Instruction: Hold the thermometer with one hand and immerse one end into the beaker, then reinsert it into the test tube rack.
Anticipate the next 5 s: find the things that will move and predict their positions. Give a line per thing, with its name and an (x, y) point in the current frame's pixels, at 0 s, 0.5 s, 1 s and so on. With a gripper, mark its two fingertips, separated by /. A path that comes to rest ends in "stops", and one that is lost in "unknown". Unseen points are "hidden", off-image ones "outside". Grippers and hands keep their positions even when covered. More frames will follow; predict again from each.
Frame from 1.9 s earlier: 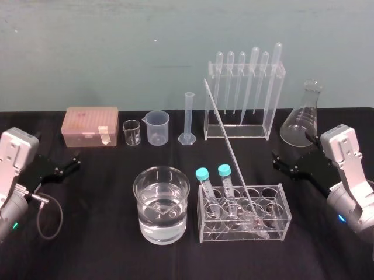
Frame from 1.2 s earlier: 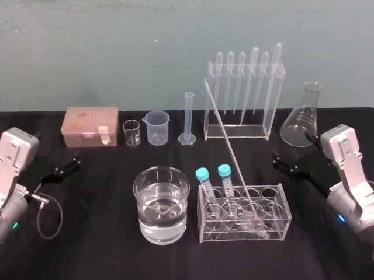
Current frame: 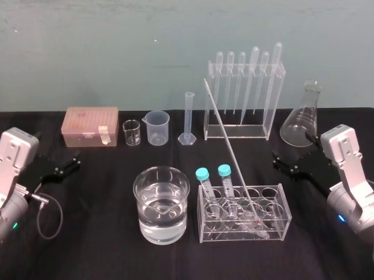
glass thermometer: (233, 153) (233, 153) (233, 153) (233, 153) (233, 153) (233, 153) (233, 153) (233, 153) (235, 148) (244, 128) (257, 98)
robot's right gripper: (269, 149)/(300, 133) (267, 130)/(299, 119) (236, 118)/(262, 108) (203, 124)/(228, 109) (189, 119)/(215, 102) (189, 119)/(213, 102) (195, 114)/(208, 105) (203, 111)/(205, 110) (204, 106)/(206, 105) (226, 82)/(228, 80) (246, 64)/(248, 62)

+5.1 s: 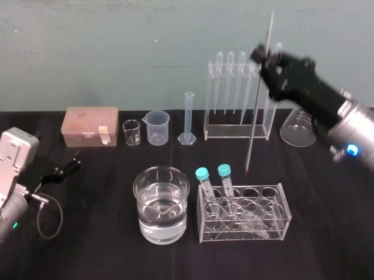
glass thermometer: (259, 92) (218, 47) (155, 89) (158, 140) (159, 154) (159, 154) (159, 153) (159, 154) stops
robot's right gripper: (249, 44)/(251, 43) outside (134, 47)/(135, 45) (135, 103)/(136, 101) (136, 115)/(137, 113) (136, 113)/(137, 111) (136, 113)/(137, 111) (135, 115)/(137, 113) stops

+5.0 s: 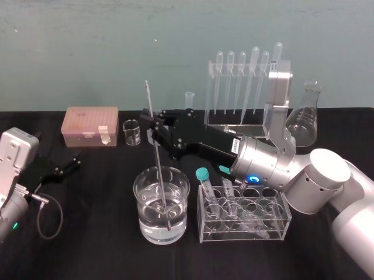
glass thermometer: (158, 156) (158, 155) (158, 156) (158, 156) (158, 156) (158, 155) (158, 156) (158, 156) (158, 156) (157, 148) (162, 106)
robot's right gripper: (134, 117)/(135, 115) (134, 116)/(135, 114) (134, 117)/(136, 115) (134, 118)/(136, 116) (133, 118)/(134, 116) (134, 118)/(135, 115) (133, 119)/(134, 117) (133, 119)/(134, 116) (134, 118)/(135, 116) (134, 118)/(135, 116) (134, 63)/(135, 60)

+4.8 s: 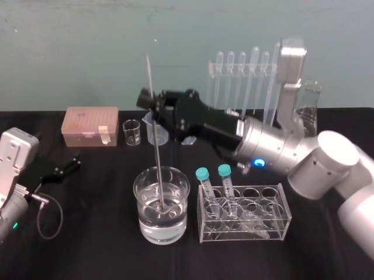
glass thermometer: (155, 135) (173, 62) (248, 40) (255, 85) (257, 115) (250, 125) (245, 137) (243, 144) (241, 149) (237, 151) (234, 152)
robot's right gripper: (132, 94)/(133, 92) outside outside (248, 51)/(249, 50) (242, 70)/(244, 69) (235, 82)/(236, 80) (228, 97)/(230, 96) (226, 104)/(228, 103) (221, 105)/(229, 99) (215, 108)/(233, 95) (263, 72)/(293, 65)

